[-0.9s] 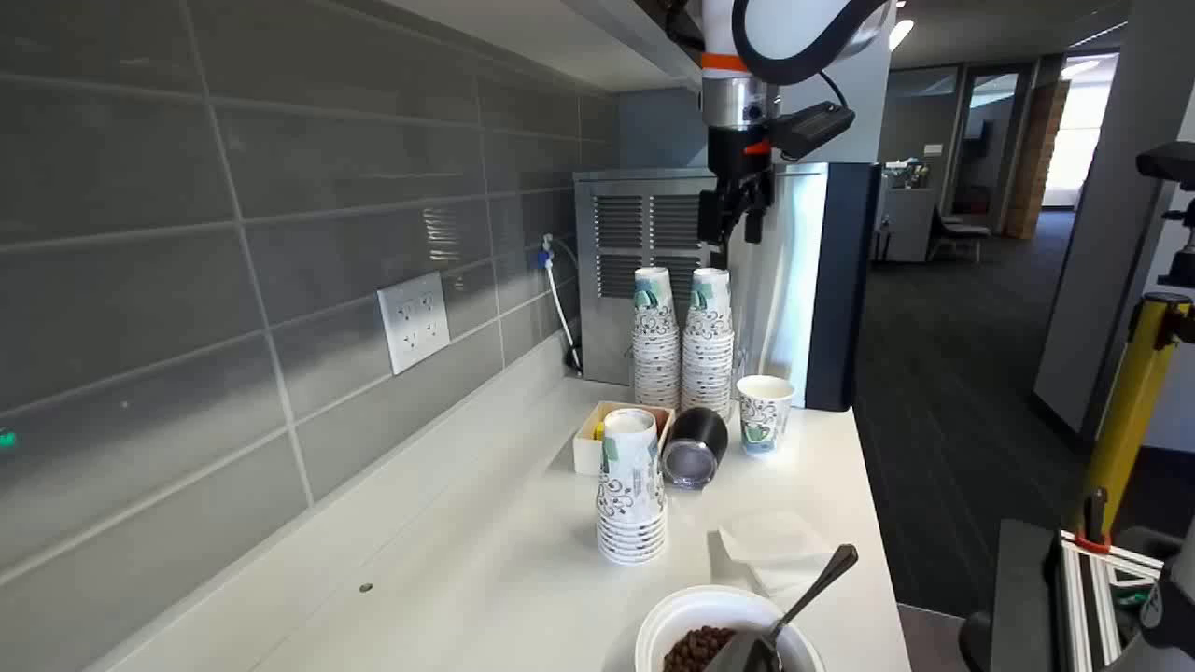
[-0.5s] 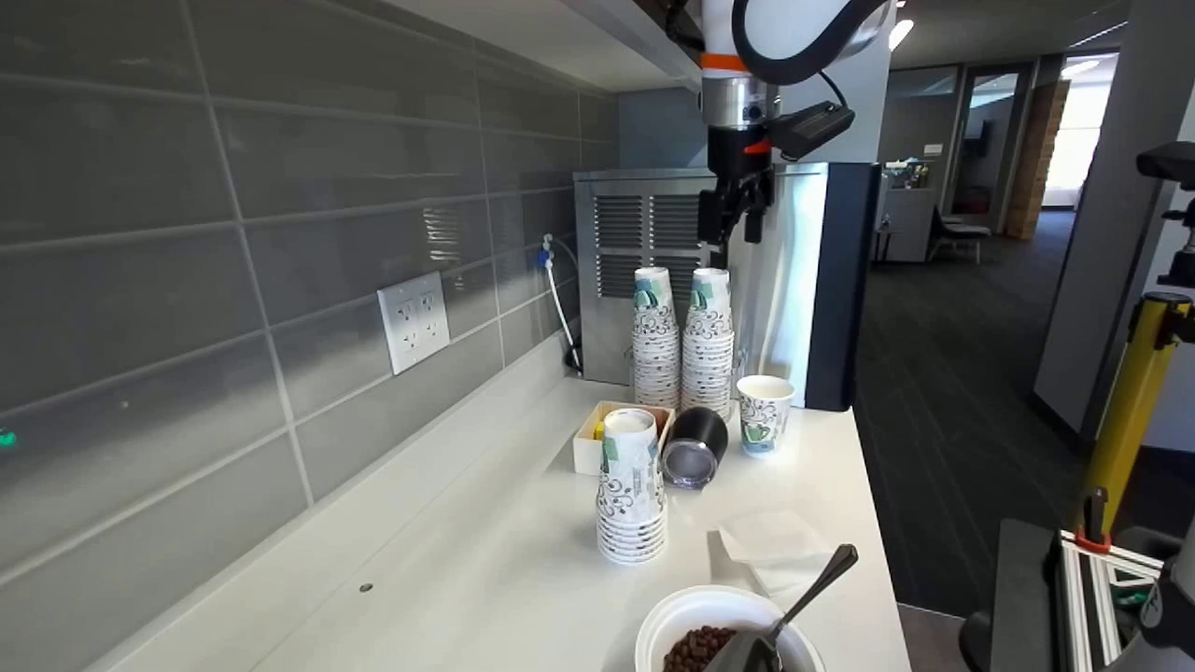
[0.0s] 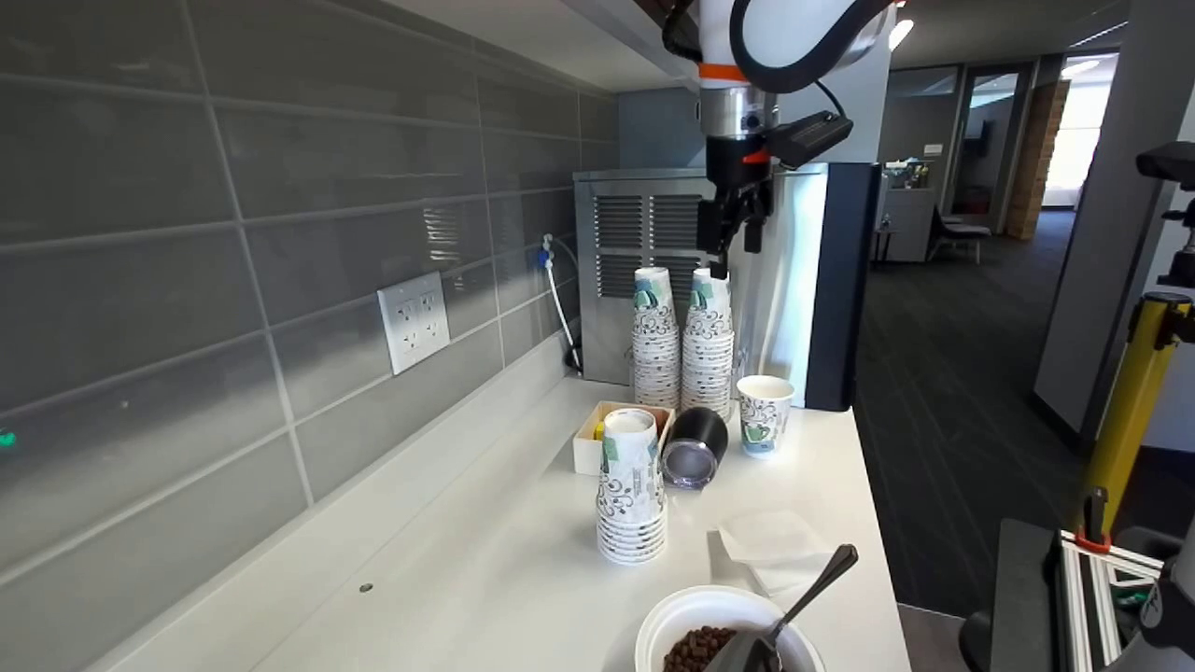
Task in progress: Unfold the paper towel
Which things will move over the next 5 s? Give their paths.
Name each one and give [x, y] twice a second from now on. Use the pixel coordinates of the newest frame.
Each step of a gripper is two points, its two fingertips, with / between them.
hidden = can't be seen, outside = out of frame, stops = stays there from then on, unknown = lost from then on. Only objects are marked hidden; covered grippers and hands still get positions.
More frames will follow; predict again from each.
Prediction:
white paper towel: [773, 551] [773, 551] [773, 551] [773, 551] [773, 551] [773, 551] [773, 551] [773, 552] [771, 554] [751, 550] [726, 541]
gripper: [752, 252]/[721, 277] [751, 293]/[718, 324] [737, 354]/[697, 386] [739, 422]/[697, 459] [748, 472]/[705, 512] [750, 503]/[706, 544] [753, 521]/[708, 564] [738, 545]/[718, 564] [723, 552]/[723, 553] [707, 527]/[706, 528] [693, 498]/[693, 499]

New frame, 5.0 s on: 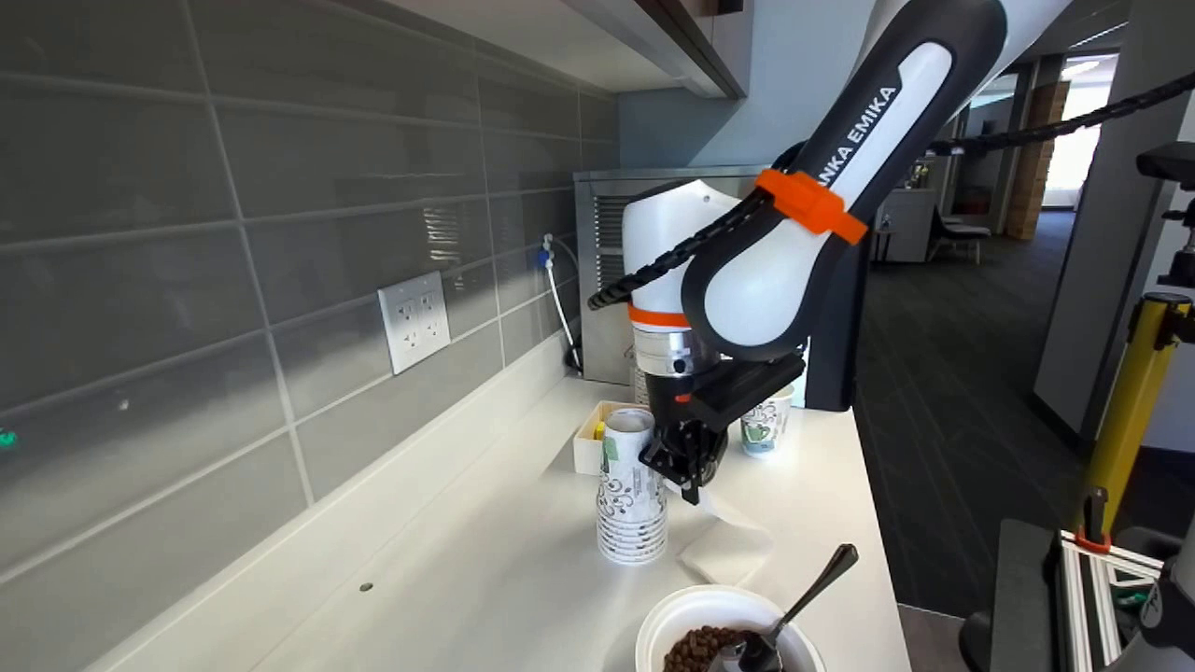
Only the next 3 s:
white paper towel: [726, 541] [706, 546] [706, 545] [726, 538] [748, 535] [762, 542] [764, 553]
gripper: [693, 498]/[693, 499] [680, 502]/[680, 503] [697, 496]/[696, 496] [727, 481]/[727, 482] [766, 471]/[757, 478] [833, 446]/[796, 480] [838, 425]/[790, 468]

